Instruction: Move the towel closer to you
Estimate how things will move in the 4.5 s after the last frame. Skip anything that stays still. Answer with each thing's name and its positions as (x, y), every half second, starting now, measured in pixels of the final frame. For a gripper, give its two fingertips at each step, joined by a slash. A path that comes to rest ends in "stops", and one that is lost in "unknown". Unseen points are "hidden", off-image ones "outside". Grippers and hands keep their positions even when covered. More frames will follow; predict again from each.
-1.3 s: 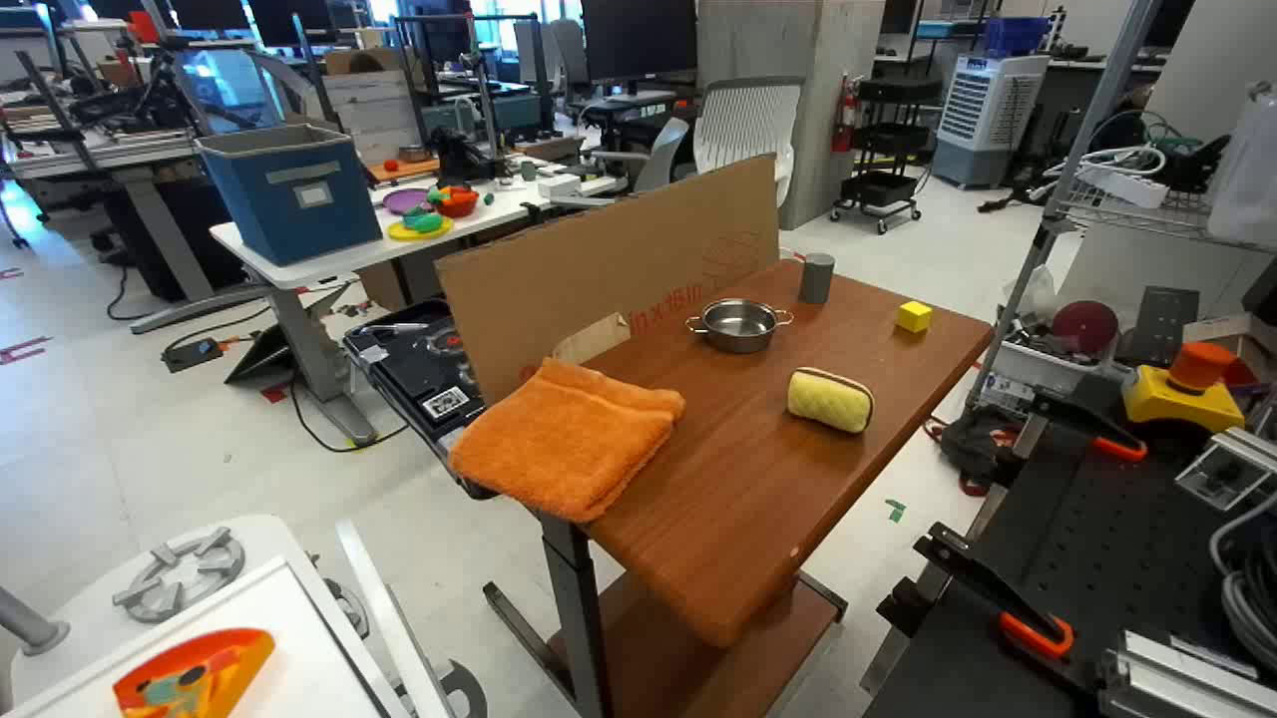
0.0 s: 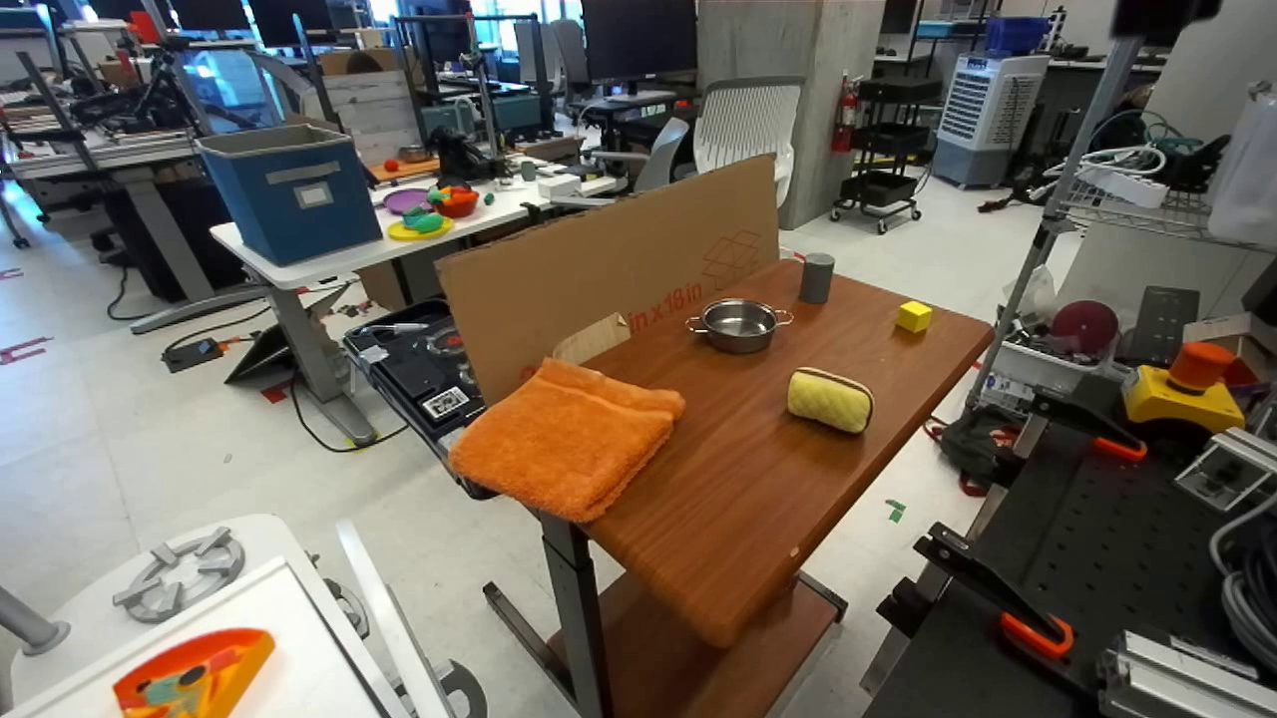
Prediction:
orange towel: (569, 437) (569, 437) (569, 437) (569, 437) (571, 439) (590, 476) (629, 517) (681, 513) (733, 509) (760, 507)
gripper: (1182, 24)/(1146, 39) (874, 213)/(781, 247) (689, 286)/(591, 317) (612, 331)/(522, 360) (637, 396)/(560, 428) (654, 441)/(579, 479) (739, 517)/(666, 585) (820, 469)/(755, 532) (816, 443)/(747, 505) unknown

